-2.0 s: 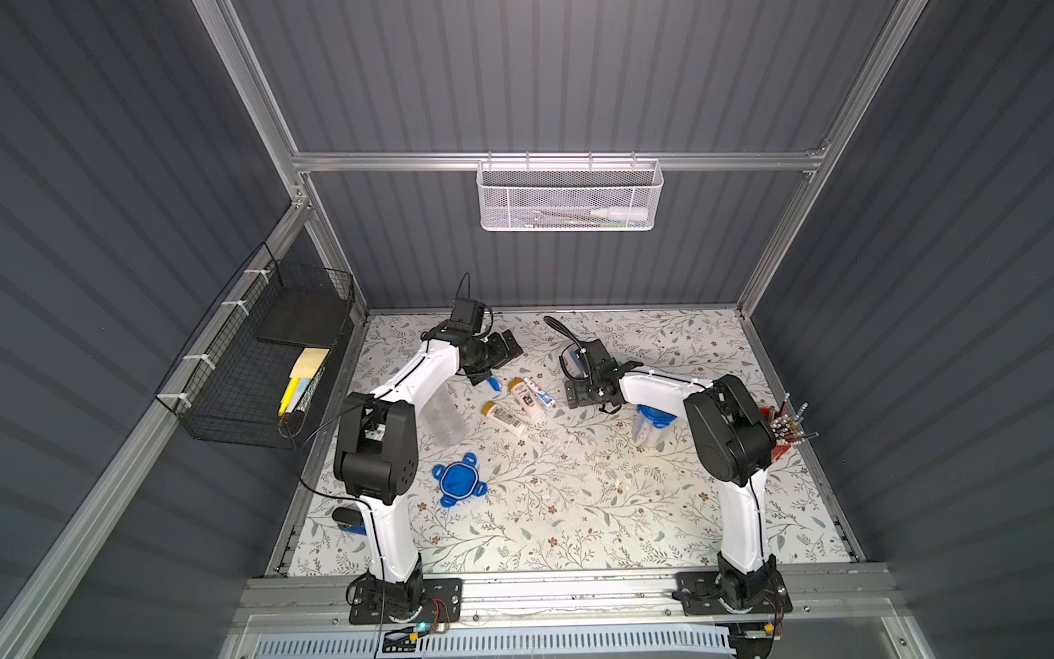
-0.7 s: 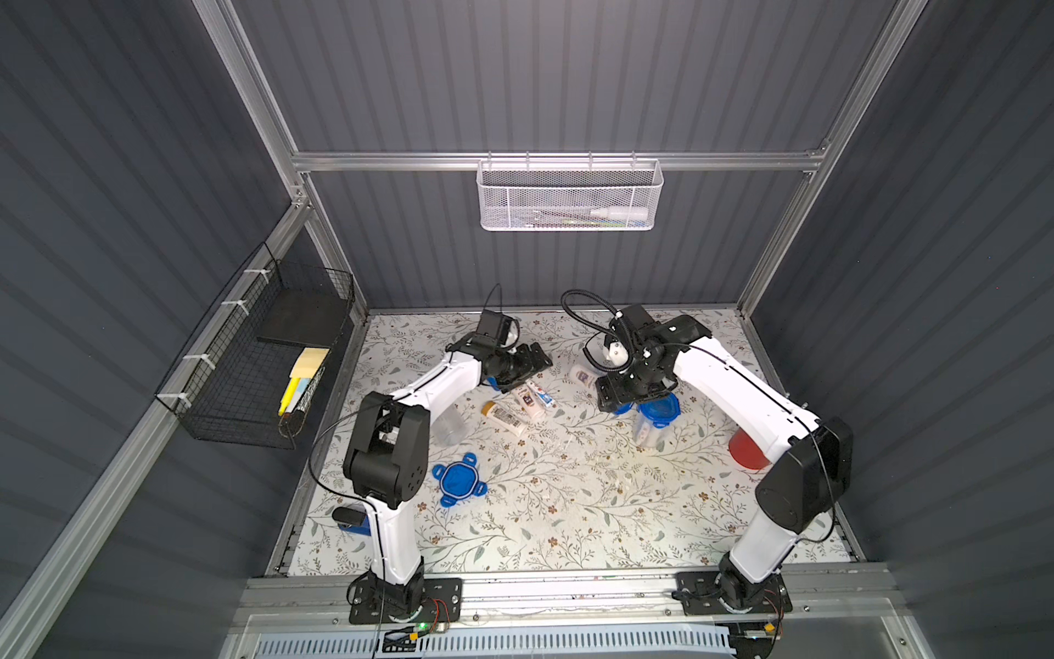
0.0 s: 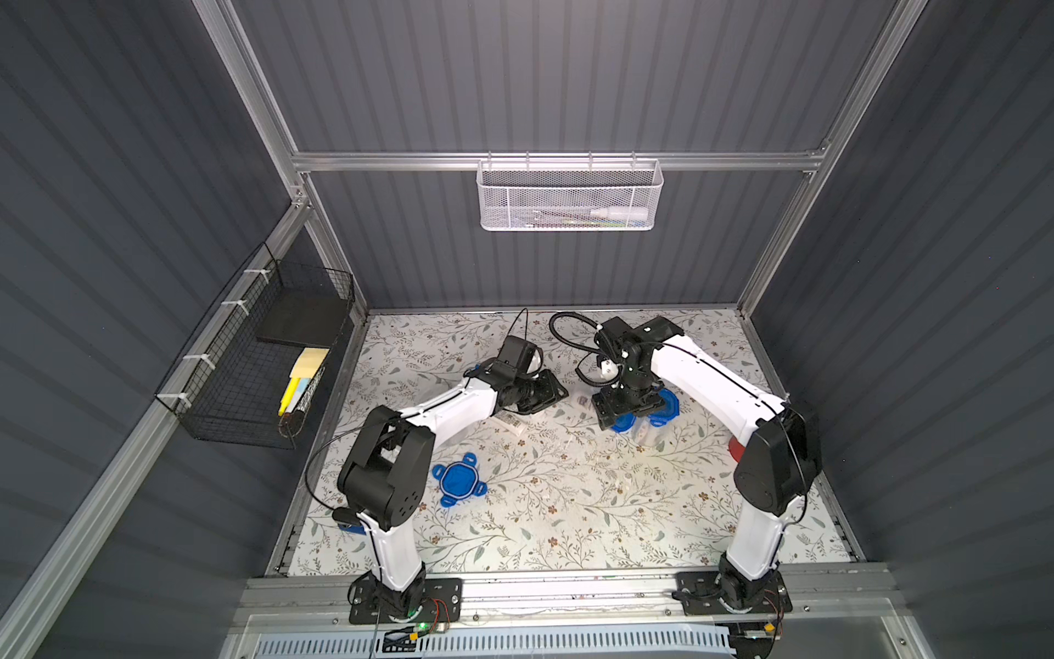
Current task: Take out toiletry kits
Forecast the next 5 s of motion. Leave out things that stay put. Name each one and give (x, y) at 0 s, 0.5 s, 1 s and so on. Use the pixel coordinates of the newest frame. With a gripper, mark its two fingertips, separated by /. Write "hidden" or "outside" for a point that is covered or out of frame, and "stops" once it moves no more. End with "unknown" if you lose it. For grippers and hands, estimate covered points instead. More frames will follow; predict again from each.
clear container with blue lid: (619, 430) (618, 430) (605, 437) (590, 445) (585, 427) (576, 401) (572, 402) (577, 403) stops
robot's left gripper: (556, 400)/(568, 394) (569, 399)/(574, 396) (577, 412)/(581, 410) (576, 414)/(579, 412) (574, 408)/(578, 406) (555, 397)/(559, 394) (541, 381)/(547, 378) (543, 354)/(551, 350) (573, 351)/(579, 348) (575, 364)/(581, 362) (576, 360)/(582, 358)
robot's right gripper: (603, 427)/(638, 416) (600, 424)/(634, 412) (589, 419)/(627, 407) (573, 424)/(610, 412) (576, 412)/(612, 397) (571, 400)/(605, 382) (564, 401)/(601, 382) (562, 402)/(602, 387) (623, 442)/(625, 442) (626, 447)/(628, 447) (628, 433)/(629, 434)

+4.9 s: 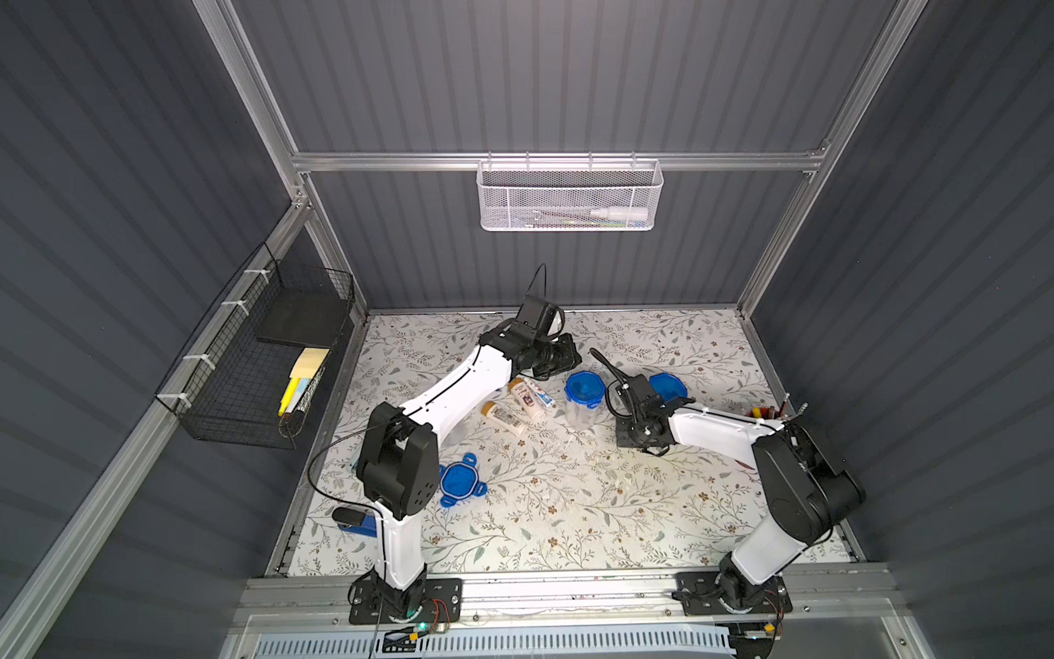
robot's left gripper: (575, 361)/(582, 359) (577, 358)/(583, 356) (577, 360)/(582, 358) (589, 367)/(589, 367) (591, 376)/(591, 376) (596, 377)/(596, 377) (596, 379)/(596, 379) (592, 382)/(592, 382) stops
robot's right gripper: (629, 435)/(631, 435) (621, 427)/(622, 427) (623, 412)/(624, 412) (600, 400)/(617, 403) (593, 408)/(609, 418) (590, 387)/(601, 398) (587, 387)/(595, 399) (580, 392)/(587, 401) (575, 395)/(584, 404) (570, 396)/(578, 404) (572, 385)/(580, 389)

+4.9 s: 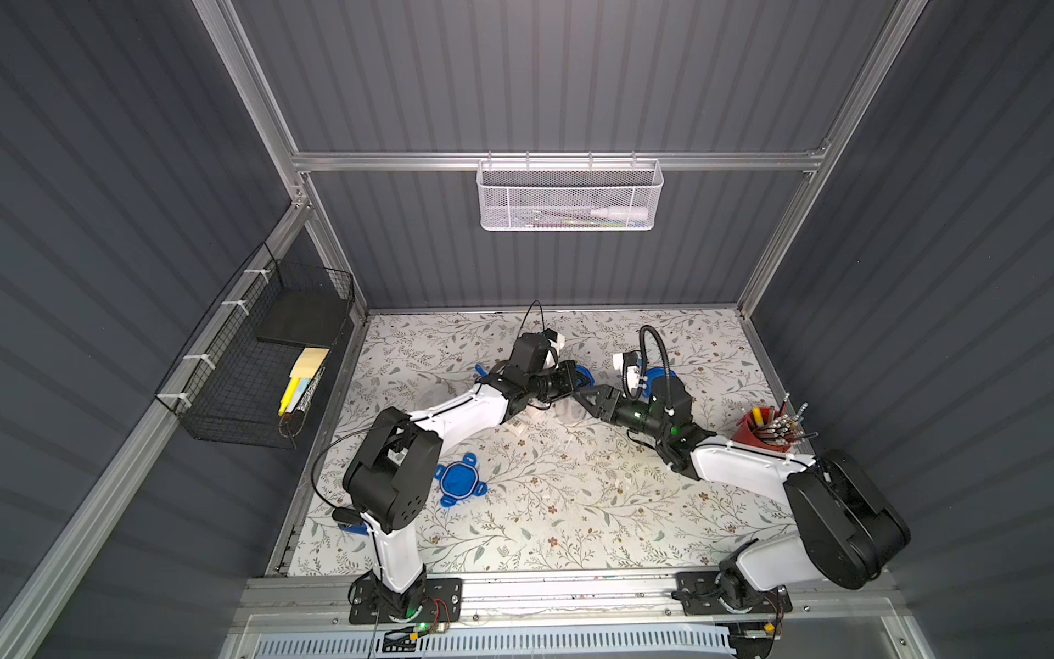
robot's left gripper: (588, 383)/(589, 383) (589, 383)/(589, 383) (587, 362)/(589, 361) (562, 388)/(562, 388) (560, 401)/(560, 401) (547, 389)/(547, 389) (576, 381)/(576, 381) (584, 380)/(584, 380) (589, 385)/(589, 385) stops
robot's right gripper: (572, 391)/(581, 395) (583, 383)/(594, 386) (601, 371)/(613, 374) (580, 356)/(581, 356) (580, 363)/(582, 364) (601, 377)/(607, 380) (591, 387)/(602, 397) (585, 382)/(592, 395) (586, 379)/(591, 391) (589, 383)/(594, 395) (593, 387)/(598, 399)

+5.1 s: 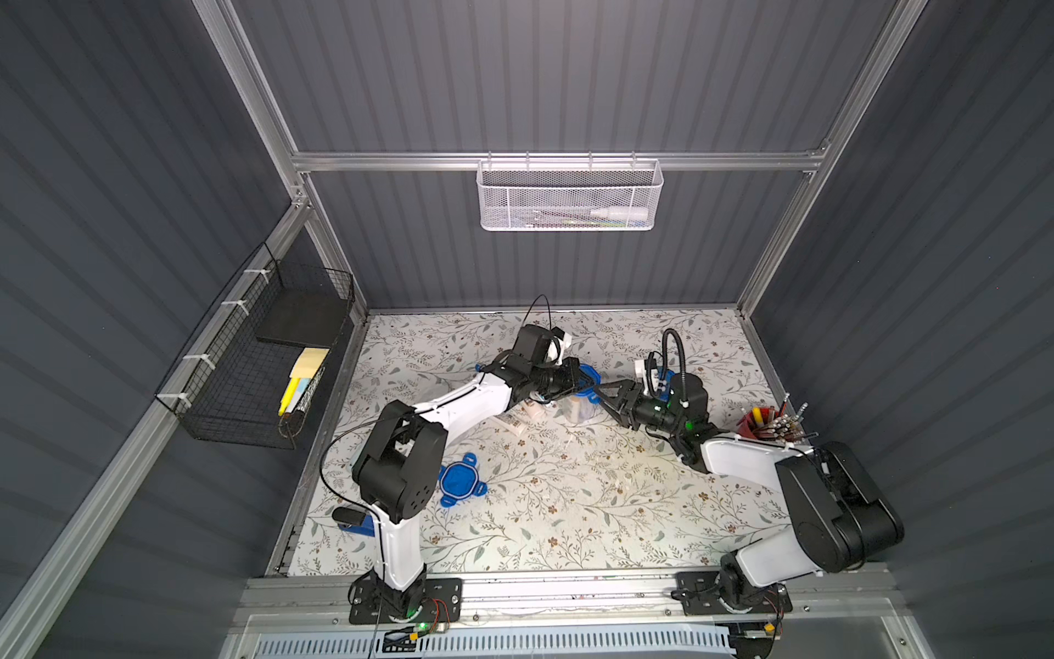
robot's left gripper: (592, 385)/(592, 385) (592, 382)/(592, 382) (581, 379)/(582, 379) (571, 410)/(572, 410) (563, 398)/(563, 398) (552, 387)/(552, 387) (587, 368)/(587, 368) (588, 375)/(588, 375) (594, 381)/(594, 381) stops
robot's right gripper: (594, 388)/(598, 399) (609, 346)/(615, 352) (589, 330)/(591, 331) (572, 347)/(576, 347) (585, 363)/(589, 364) (604, 374)/(611, 376) (592, 386)/(611, 401) (588, 372)/(597, 389) (590, 369)/(597, 384) (592, 370)/(602, 386) (587, 377)/(597, 393)

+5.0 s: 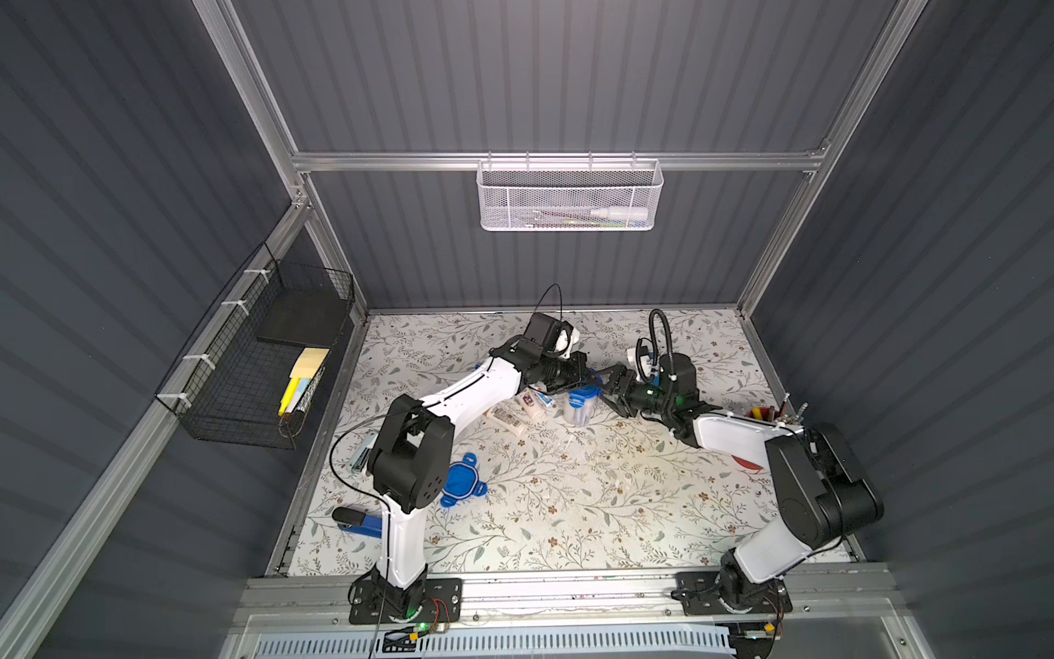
robot's left gripper: (596, 383)/(596, 383) (596, 384)/(596, 384) (595, 383)/(595, 383) (594, 383)/(594, 383) (595, 382)/(595, 382) (595, 380)/(595, 380) (593, 384)/(594, 384) (596, 378)/(596, 378) (586, 359)/(586, 359) (556, 391)/(556, 391) (567, 378)/(568, 378)
robot's right gripper: (587, 377)/(597, 394) (591, 379)/(599, 394) (594, 382)/(601, 396) (599, 374)/(605, 387) (593, 388)/(603, 402) (591, 380)/(597, 393) (595, 383)/(601, 394) (605, 364)/(612, 371) (603, 353)/(608, 355) (599, 367)/(601, 367) (607, 373)/(609, 373)

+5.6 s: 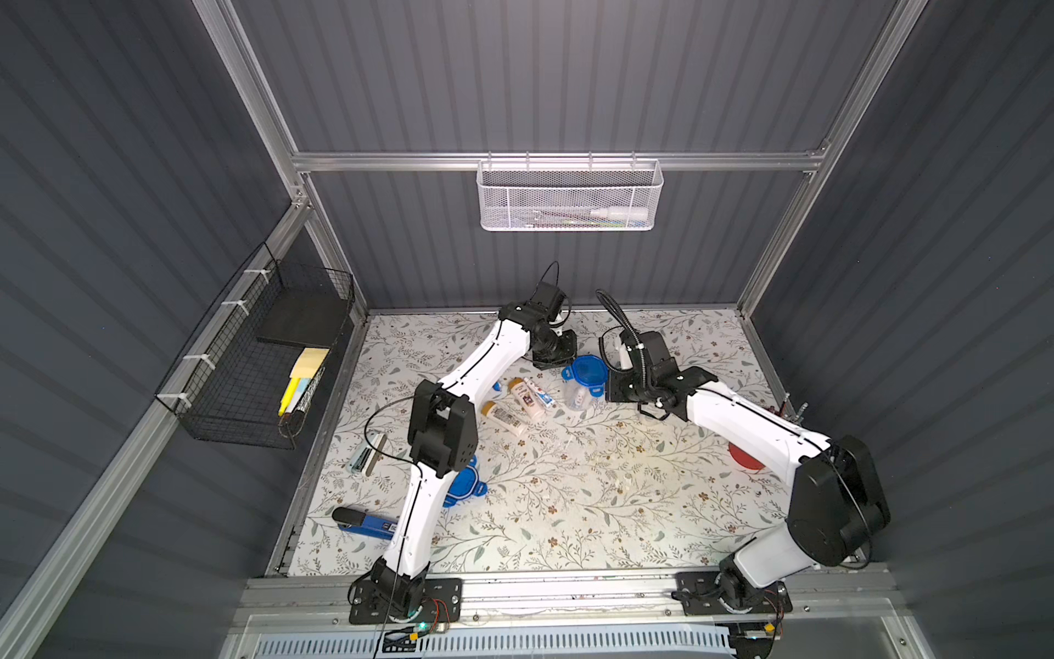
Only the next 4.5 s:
robot's left gripper: (573, 362)/(573, 362) (556, 342)/(557, 342) (588, 367)/(588, 367) stops
robot's right gripper: (606, 384)/(610, 384) (607, 362)/(617, 364) (591, 363)/(605, 373) (586, 363)/(601, 376) (586, 356)/(596, 371) (592, 348)/(599, 364) (589, 357)/(603, 375) (587, 348)/(595, 366) stops

